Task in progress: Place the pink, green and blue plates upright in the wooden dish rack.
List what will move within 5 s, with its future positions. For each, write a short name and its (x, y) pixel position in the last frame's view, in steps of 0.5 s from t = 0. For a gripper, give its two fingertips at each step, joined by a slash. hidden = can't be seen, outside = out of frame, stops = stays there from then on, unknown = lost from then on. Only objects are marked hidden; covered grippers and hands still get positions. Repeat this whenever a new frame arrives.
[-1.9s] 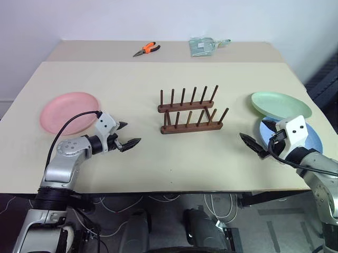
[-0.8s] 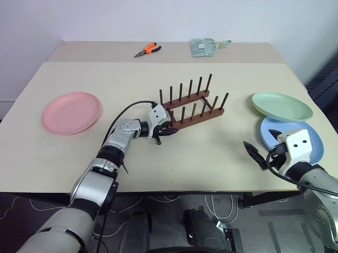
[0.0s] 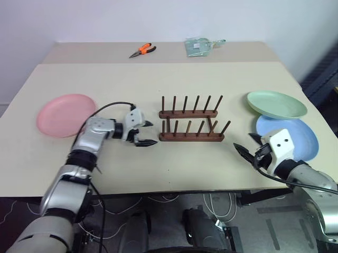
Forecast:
pink plate: (71, 113) (71, 113) (71, 113) (71, 113) (71, 113) (78, 112) (155, 68) (190, 57) (227, 51) (241, 60) (234, 82)
wooden dish rack: (193, 121) (197, 121) (197, 111) (196, 108) stops
left gripper: (153, 124)/(158, 142) (168, 143)/(170, 149) (171, 131)/(173, 135) (125, 96)/(139, 110) (46, 119)/(52, 113) (57, 124)/(57, 120) (126, 63)/(128, 60) (162, 43)/(164, 40) (108, 27)/(130, 34) (153, 104)/(163, 119) (164, 113)/(172, 131)
right gripper: (233, 143)/(248, 133) (215, 149)/(219, 147) (215, 135)/(219, 132) (206, 139)/(222, 123) (198, 139)/(214, 122) (201, 133)/(218, 115) (190, 113)/(201, 87) (191, 97)/(193, 82) (216, 78)/(218, 74) (232, 70)/(238, 71) (228, 85)/(233, 86)

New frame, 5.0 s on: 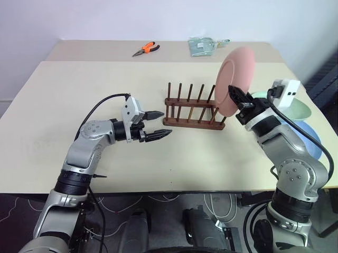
pink plate: (234, 82) (230, 90) (229, 93) stops
green plate: (281, 106) (281, 106) (281, 106) (292, 91) (317, 53) (258, 31) (223, 57) (210, 82) (205, 91) stops
left gripper: (164, 113)/(172, 131) (165, 114)/(173, 131) (168, 115)/(175, 132) (167, 113)/(174, 131) (159, 109)/(168, 125) (149, 108)/(158, 123) (149, 108)/(158, 124) (150, 109)/(159, 124) (151, 109)/(160, 124) (163, 111)/(171, 128) (168, 114)/(175, 132)
right gripper: (228, 85)/(233, 86) (246, 93)/(262, 84) (274, 110)/(286, 99) (289, 107)/(296, 98) (298, 85)/(302, 80) (246, 54)/(253, 53) (215, 70)/(221, 70) (203, 84)/(211, 84) (215, 75)/(231, 65) (247, 125)/(271, 112) (275, 145)/(282, 138)

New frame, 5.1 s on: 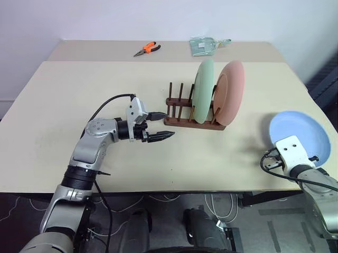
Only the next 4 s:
green plate: (203, 91) (203, 91) (203, 91) (203, 91) (214, 93) (217, 93) (212, 92) (207, 91) (204, 91)
blue plate: (299, 139) (252, 109) (205, 80) (177, 71) (177, 88) stops
left gripper: (168, 115)/(175, 133) (157, 114)/(165, 131) (146, 113)/(155, 128) (139, 113)/(149, 127) (141, 113)/(150, 127) (149, 115)/(157, 132) (153, 118)/(160, 134) (156, 121)/(164, 137) (154, 122)/(162, 138)
right gripper: (280, 147)/(283, 141) (240, 111)/(243, 107) (199, 74)/(203, 73) (174, 63)/(178, 63) (178, 66)/(183, 65) (204, 85)/(209, 82) (209, 100)/(213, 97) (214, 114)/(218, 112) (221, 125)/(225, 123)

